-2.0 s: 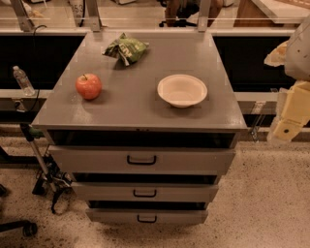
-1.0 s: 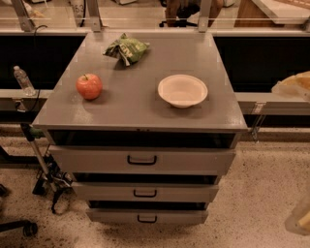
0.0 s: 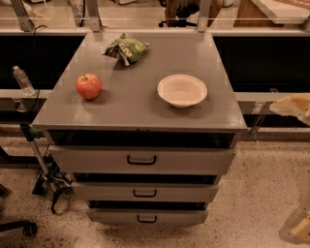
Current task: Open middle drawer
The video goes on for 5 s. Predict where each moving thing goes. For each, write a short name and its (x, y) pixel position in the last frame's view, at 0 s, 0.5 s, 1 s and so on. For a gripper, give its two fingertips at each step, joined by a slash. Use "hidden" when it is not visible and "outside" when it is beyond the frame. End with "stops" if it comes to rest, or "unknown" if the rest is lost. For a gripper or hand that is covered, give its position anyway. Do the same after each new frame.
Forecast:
robot gripper: (271, 107)/(284, 237) (250, 134)/(260, 234) (233, 154)/(238, 239) (226, 154)/(233, 235) (220, 156)/(226, 229) (215, 160)/(219, 222) (214, 161)/(217, 219) (204, 169)/(207, 227) (199, 173)/(202, 228) (196, 176)/(200, 226) (194, 178)/(199, 225)

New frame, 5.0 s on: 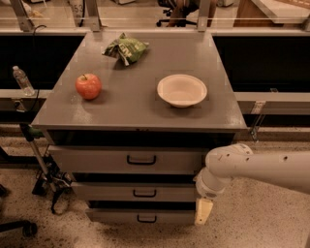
robot gripper: (194, 178)/(199, 225) (194, 178)/(199, 225) (194, 180)/(198, 222) (194, 180)/(198, 222) (194, 178)/(199, 226) (194, 178)/(199, 226) (194, 180)/(198, 222) (190, 189)/(193, 217) (190, 189)/(194, 218) (191, 187)/(195, 219) (194, 181)/(197, 222)

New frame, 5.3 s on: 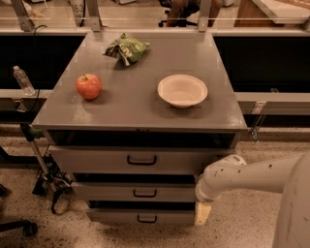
gray drawer with black handle: (144, 189) (144, 189) (144, 189) (144, 193) (144, 196) (144, 197) (144, 197) (144, 198) (144, 200) (144, 201) (144, 204)
robot gripper: (195, 177)/(199, 225) (192, 178)/(195, 221) (191, 181)/(193, 214) (190, 187)/(192, 209) (189, 193)/(192, 210) (188, 196)/(191, 213) (188, 196)/(191, 214) (188, 197)/(190, 216) (189, 201)/(190, 221) (190, 203)/(191, 224) (192, 209)/(192, 229)

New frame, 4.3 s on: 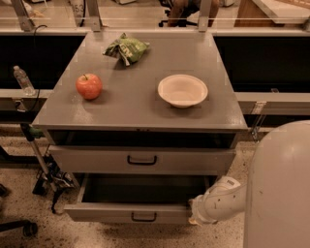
gray drawer with black handle: (144, 201) (144, 203) (144, 205) (144, 206) (144, 208) (144, 210) (143, 213) (143, 216) stops
robot gripper: (189, 201)/(190, 222) (191, 207)/(192, 227) (192, 210)/(193, 231) (193, 213)/(194, 234) (193, 217)/(195, 238) (193, 220)/(195, 241) (194, 225)/(196, 246) (196, 230)/(198, 246) stops

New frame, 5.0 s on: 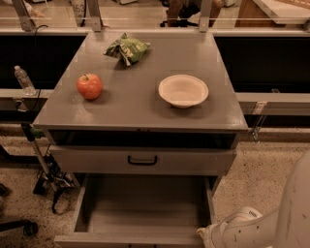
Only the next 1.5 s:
robot gripper: (198, 232)/(200, 246) (199, 224)/(202, 246) (201, 217)/(205, 246) (202, 212)/(206, 246)

